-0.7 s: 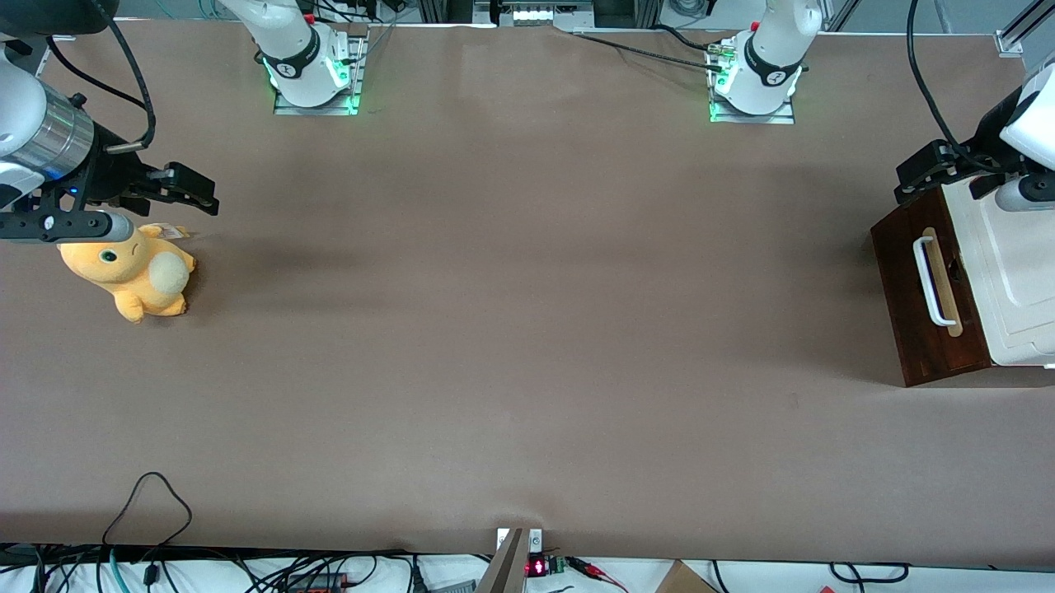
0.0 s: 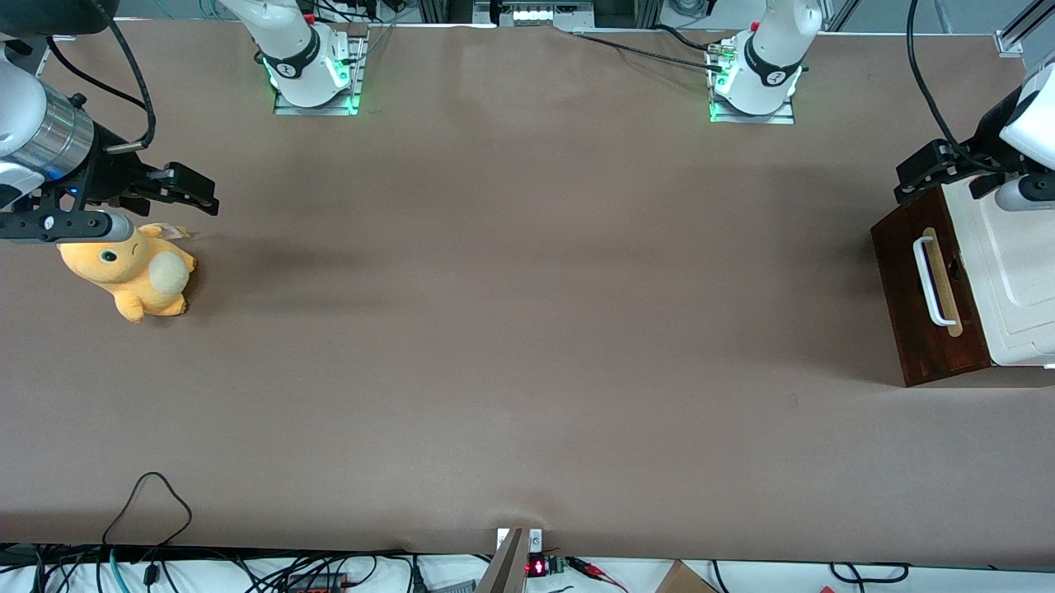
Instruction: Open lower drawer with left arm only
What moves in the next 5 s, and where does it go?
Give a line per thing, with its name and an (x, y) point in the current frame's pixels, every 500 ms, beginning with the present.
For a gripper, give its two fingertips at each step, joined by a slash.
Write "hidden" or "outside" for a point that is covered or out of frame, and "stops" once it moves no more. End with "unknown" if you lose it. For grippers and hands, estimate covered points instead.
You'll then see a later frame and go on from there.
gripper: (900, 197)/(969, 193) (886, 204)/(952, 199) (874, 237)/(945, 228) (886, 250)/(947, 237) (876, 261)/(923, 250) (907, 272)/(952, 258) (913, 279)/(953, 265) (892, 284)/(930, 269) (910, 280)/(946, 265) (924, 276)/(948, 266) (933, 273)/(942, 270)

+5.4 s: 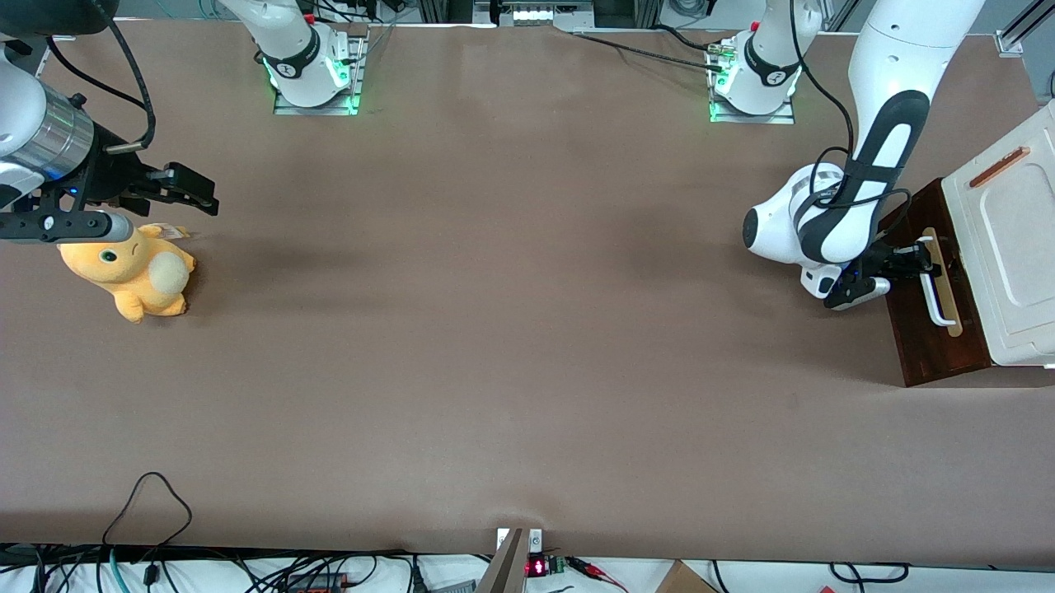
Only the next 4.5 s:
dark wooden drawer with white handle: (981, 277) (968, 280) (947, 282) (933, 282) stops
gripper: (933, 273)/(941, 270) (919, 276)/(927, 273) (898, 278)/(906, 275) (883, 279)/(891, 276) (877, 280)/(884, 277) (848, 281)/(878, 271) (808, 268)/(861, 246) (796, 247)/(860, 229) (861, 228)/(926, 221) (877, 215)/(943, 207)

